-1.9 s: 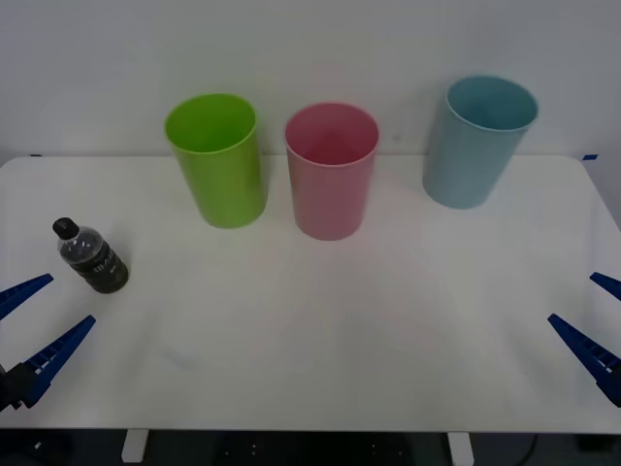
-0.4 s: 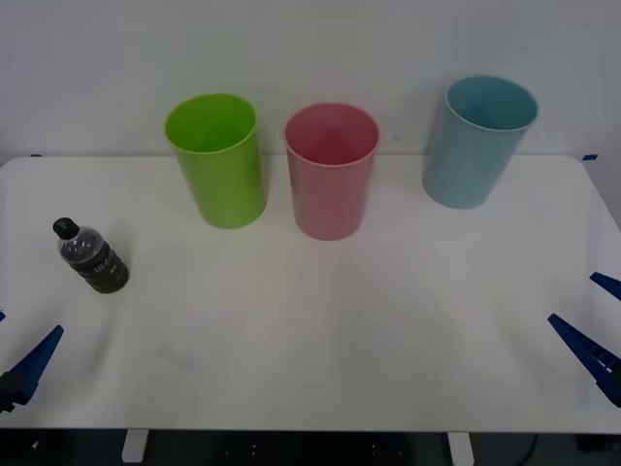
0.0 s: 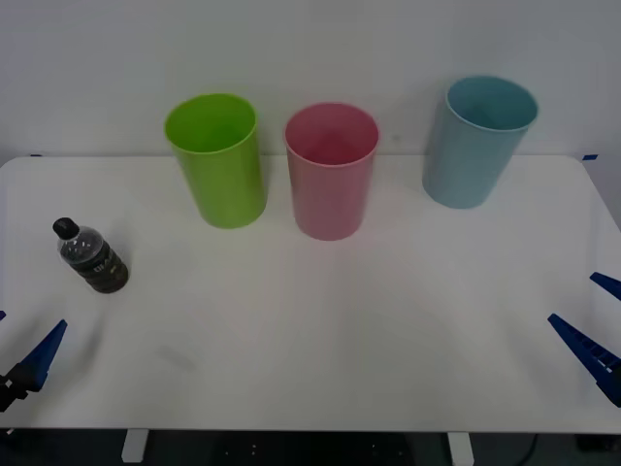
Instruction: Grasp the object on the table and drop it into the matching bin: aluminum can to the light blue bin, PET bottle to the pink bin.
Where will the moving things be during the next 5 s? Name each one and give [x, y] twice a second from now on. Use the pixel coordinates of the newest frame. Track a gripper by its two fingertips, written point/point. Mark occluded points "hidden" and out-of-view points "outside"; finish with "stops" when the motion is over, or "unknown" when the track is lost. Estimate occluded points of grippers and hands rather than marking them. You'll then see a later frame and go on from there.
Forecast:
PET bottle with black cap: [93, 258] [93, 258] [93, 258] [93, 258] [93, 258] [93, 258] [95, 252] [91, 230] [87, 205] [83, 180] [139, 119]
robot's left gripper: [58, 323]/[2, 315] [81, 301]/[28, 296] [102, 277]/[50, 273] [111, 258]/[60, 256] [124, 245]/[75, 243] [123, 244]/[82, 242] [108, 243]/[97, 242] [105, 237]/[93, 236] [94, 214]/[82, 213] [101, 169]/[90, 168] [155, 101]/[146, 101]

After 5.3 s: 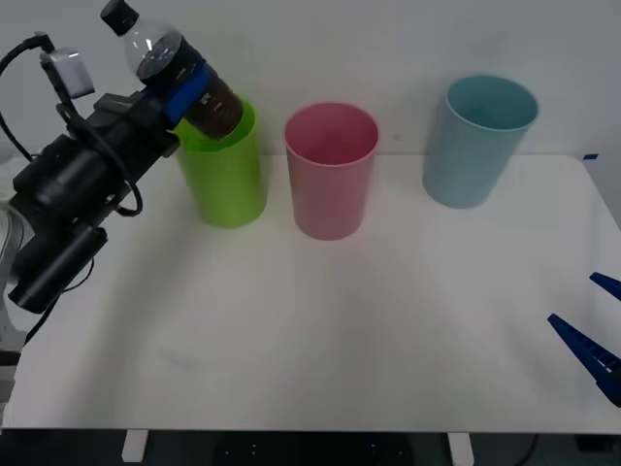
PET bottle with black cap: [180, 76] [256, 53] [309, 51] [326, 58] [330, 107] [327, 181] stops
robot's left gripper: [200, 62]/[190, 61] [274, 39]/[263, 38] [333, 41]/[321, 37] [347, 42]/[335, 39] [365, 49]/[316, 35] [342, 57]/[294, 46] [285, 91]/[241, 78] [216, 146]/[175, 124] [145, 213]/[101, 177] [74, 277]/[28, 233] [31, 332]/outside

